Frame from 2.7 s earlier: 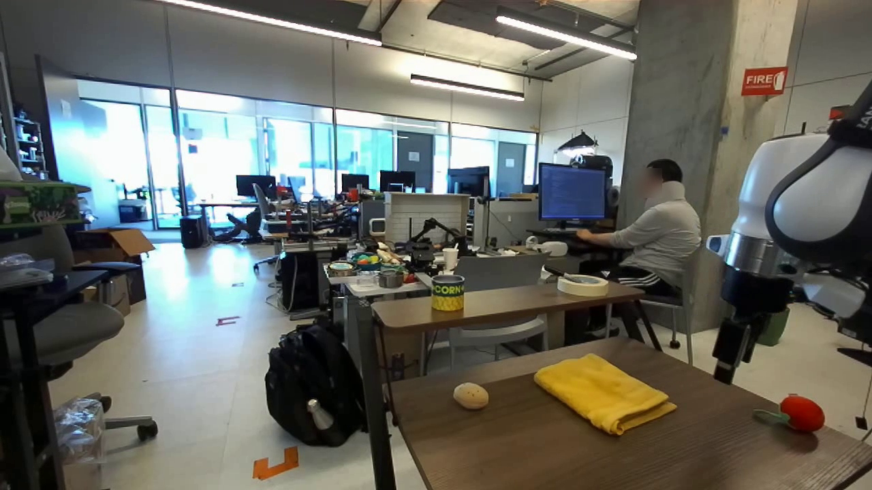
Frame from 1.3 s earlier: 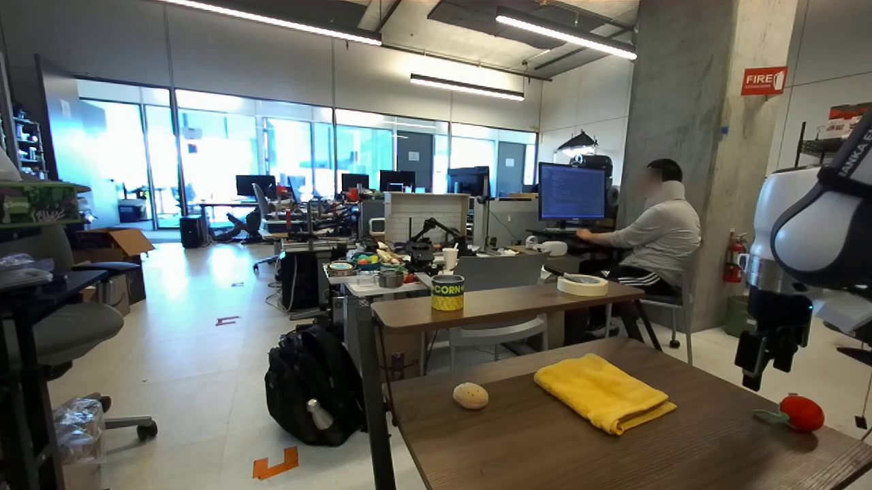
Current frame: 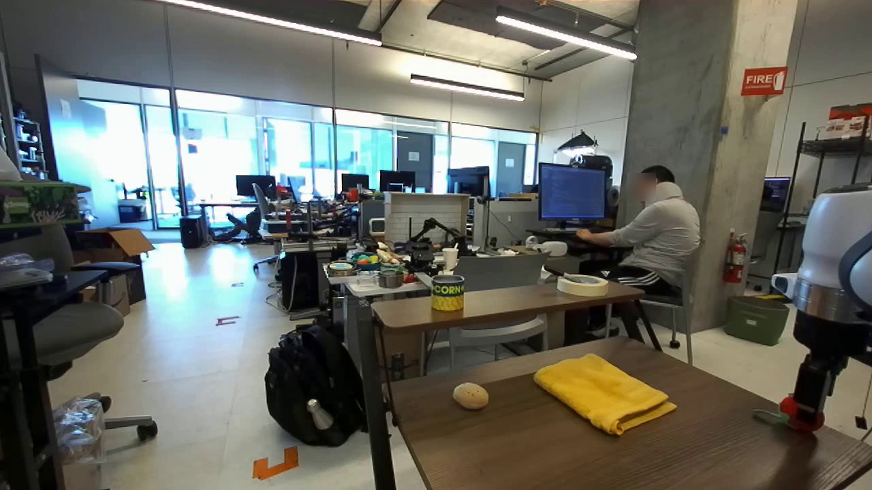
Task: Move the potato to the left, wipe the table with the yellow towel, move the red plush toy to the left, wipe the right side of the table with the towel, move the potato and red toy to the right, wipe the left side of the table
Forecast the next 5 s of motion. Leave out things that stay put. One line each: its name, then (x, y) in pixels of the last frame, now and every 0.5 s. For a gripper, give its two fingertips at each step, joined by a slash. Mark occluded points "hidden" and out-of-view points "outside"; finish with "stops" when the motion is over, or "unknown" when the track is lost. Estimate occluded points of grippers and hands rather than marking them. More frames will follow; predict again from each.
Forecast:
red plush toy with green stem: (798, 414) (798, 414) (798, 414) (796, 415) (743, 403) (591, 379) (534, 446) (533, 464) stops
gripper: (827, 396)/(813, 424) (774, 384)/(763, 409) (800, 400)/(791, 427) (811, 417)/(804, 435) (768, 415)/(764, 424) (590, 383)/(583, 388) (540, 459)/(533, 465) (542, 469)/(530, 483) (550, 420)/(531, 445) (576, 315)/(548, 324) (608, 344)/(574, 354)

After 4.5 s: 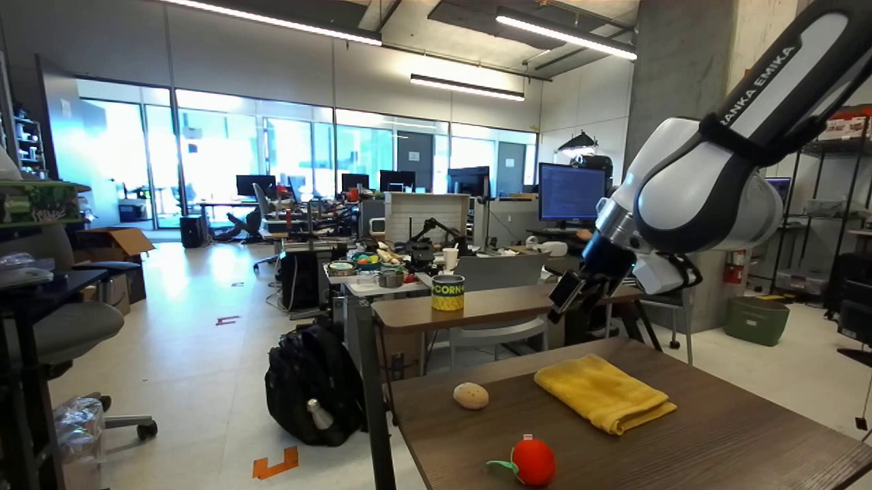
yellow folded towel: (604, 392) (604, 392) (604, 394) (659, 380) (689, 376) (688, 411) (702, 420) (724, 416) (745, 412) (726, 405) (700, 397)
gripper: (579, 312)/(550, 321) (608, 349)/(574, 359) (599, 381)/(565, 391) (655, 372)/(619, 379) (700, 370)/(661, 373) (667, 404)/(636, 416) (730, 432)/(715, 461) (763, 389)/(743, 415) (738, 391)/(720, 418) (673, 435)/(669, 473) (658, 409)/(645, 435)

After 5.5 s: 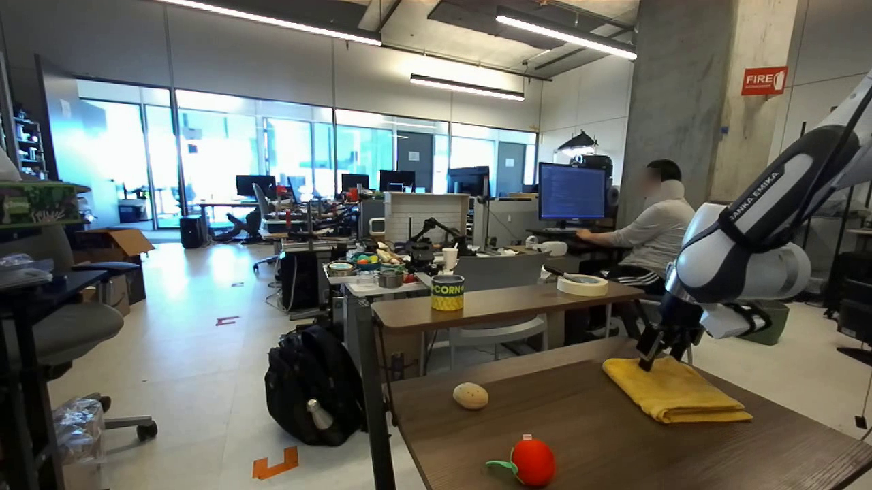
yellow folded towel: (673, 389) (658, 387) (644, 385) (645, 385) (646, 385) (642, 374) (630, 364) (587, 375) (560, 382) (630, 370) (653, 378)
gripper: (673, 362)/(645, 371) (638, 349)/(609, 359) (660, 334)/(631, 351) (662, 356)/(636, 374) (685, 388)/(656, 405) (675, 384)/(644, 396) (671, 373)/(637, 380) (623, 390)/(593, 403) (590, 394)/(564, 416) (687, 381)/(658, 400) (687, 382)/(673, 409)

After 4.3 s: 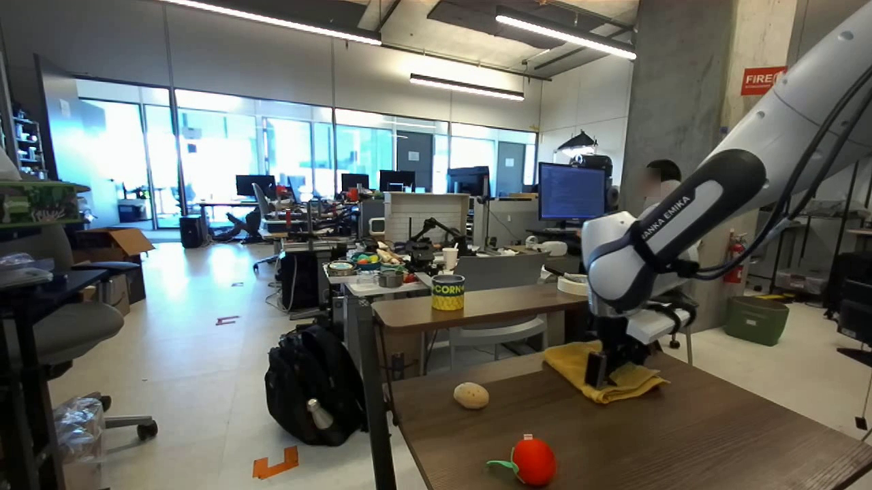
yellow folded towel: (602, 372) (657, 369) (647, 389) (646, 440) (653, 463) (699, 419) (709, 402) (654, 417) (583, 400) (571, 391) (571, 391)
gripper: (637, 384)/(610, 403) (697, 380)/(674, 402) (677, 388)/(673, 423) (660, 424)/(679, 477) (691, 468)/outside (739, 417)/(725, 451) (767, 406)/(741, 435) (707, 414)/(692, 452) (620, 394)/(589, 422) (674, 353)/(637, 366) (704, 369)/(669, 385)

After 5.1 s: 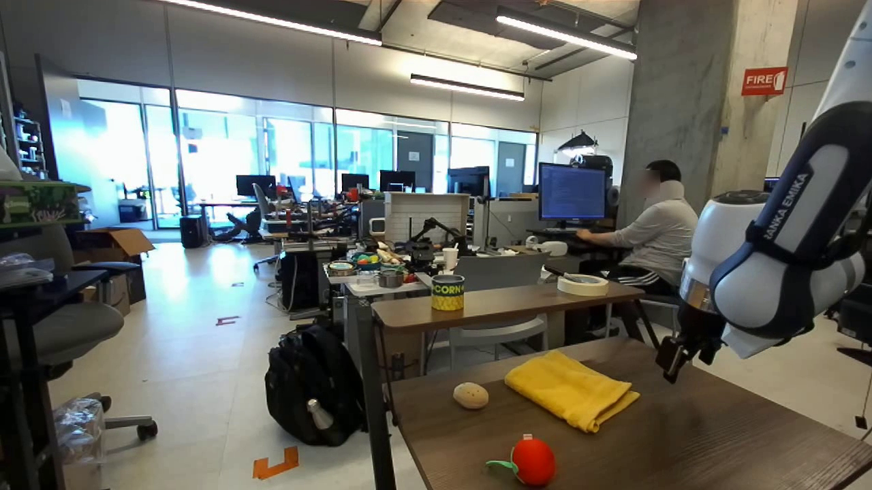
gripper: (704, 364)/(670, 381) (710, 307)/(681, 325) (733, 290)/(704, 306) (628, 317)/(598, 325) (556, 344)/(520, 354) (531, 358)/(495, 372) (526, 380)/(492, 391) (497, 399)/(462, 413) (475, 394)/(438, 411) (477, 380)/(440, 396) (470, 394)/(449, 403)

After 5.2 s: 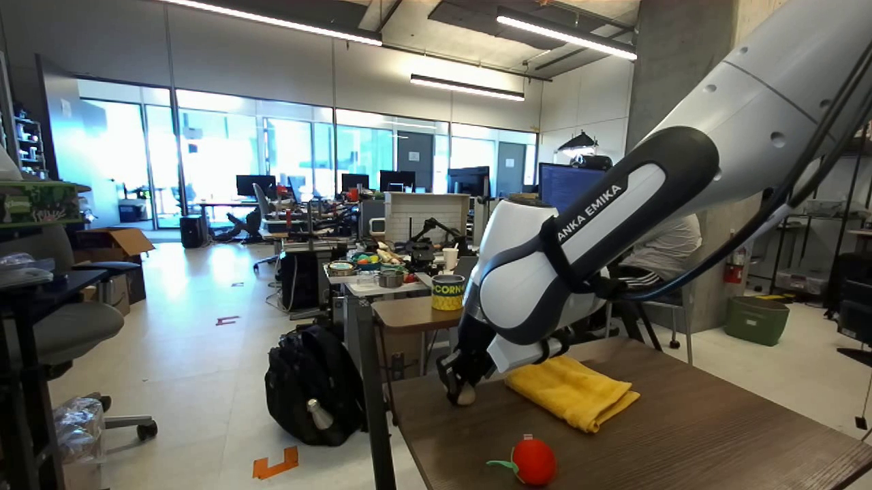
beige potato: (463, 393) (527, 360) (607, 350) (690, 353) (693, 376) (677, 381) stops
gripper: (463, 394)/(450, 399) (505, 364)/(498, 366) (632, 345)/(623, 347) (694, 358)/(683, 357) (705, 391)/(686, 389) (711, 383)/(661, 380) (655, 351)/(602, 354) (549, 369)/(500, 379) (506, 429)/(456, 446) (535, 439)/(487, 459) (542, 471)/(511, 488)

